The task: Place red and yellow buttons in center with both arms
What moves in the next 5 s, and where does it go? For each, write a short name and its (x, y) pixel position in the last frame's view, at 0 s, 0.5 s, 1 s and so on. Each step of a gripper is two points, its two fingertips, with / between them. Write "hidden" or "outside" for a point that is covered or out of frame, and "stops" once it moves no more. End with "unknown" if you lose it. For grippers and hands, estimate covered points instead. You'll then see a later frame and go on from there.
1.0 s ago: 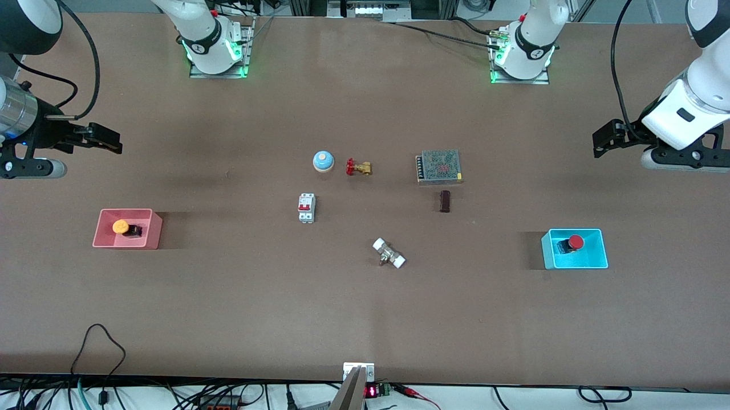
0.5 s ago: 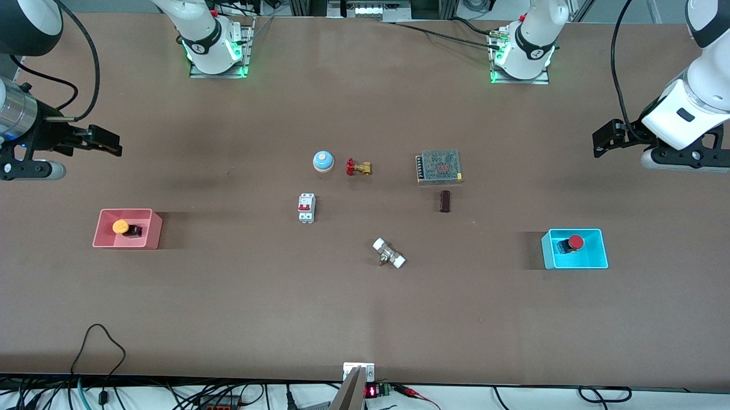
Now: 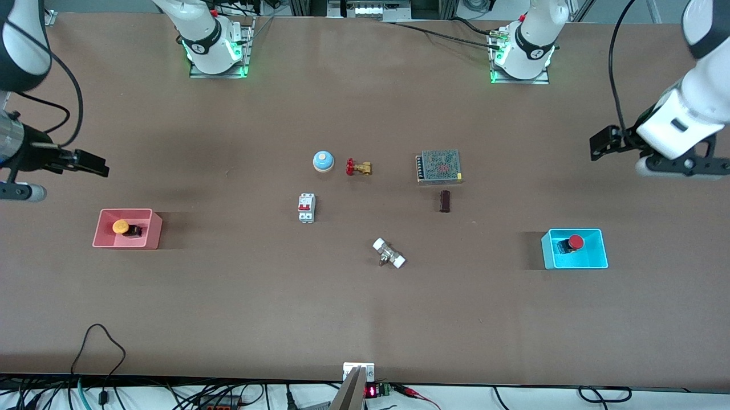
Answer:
yellow push button: (127, 229) (127, 229) (127, 229) (127, 229) (127, 229) (127, 229) (127, 229) (121, 223) (115, 215) (160, 199) (214, 200)
robot's left gripper: (593, 157)/(638, 160) (587, 190)/(626, 191) (576, 241)/(610, 240) (557, 247)/(588, 247) (556, 243)/(583, 243) (565, 248)/(576, 248) (583, 244)/(596, 244) (501, 238)/(514, 239) (441, 244)/(452, 245) (441, 248)/(452, 248) (435, 248)/(462, 250)
robot's right gripper: (64, 170)/(106, 173) (81, 198)/(119, 199) (88, 221)/(123, 221) (101, 229)/(134, 229) (110, 233)/(141, 233) (115, 231)/(146, 230) (115, 231)/(143, 230) (124, 231)/(137, 231) (113, 226)/(127, 226) (135, 204)/(150, 204) (209, 204)/(223, 203)

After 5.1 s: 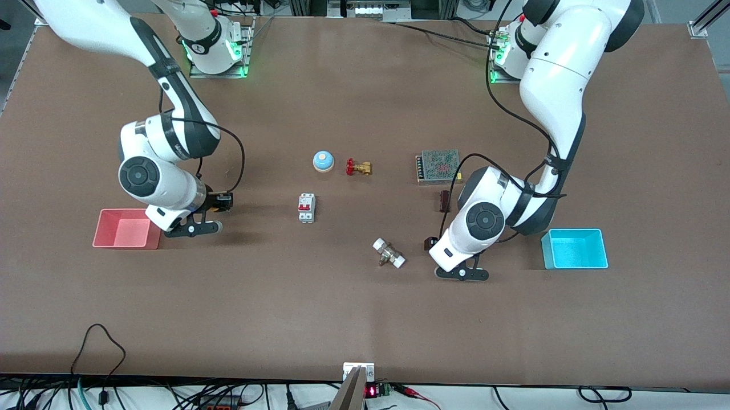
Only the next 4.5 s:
robot's left gripper: (433, 249)/(463, 251) (454, 249)/(491, 254) (557, 244)/(603, 252) (590, 219)/(637, 225) (592, 177)/(638, 182) (590, 173)/(635, 178) stops
robot's right gripper: (212, 207)/(226, 206) (221, 213)/(234, 211) (222, 213)/(235, 211) (221, 213)/(239, 211) (201, 221)/(233, 219) (98, 192)/(135, 197) (59, 157)/(102, 163) stops

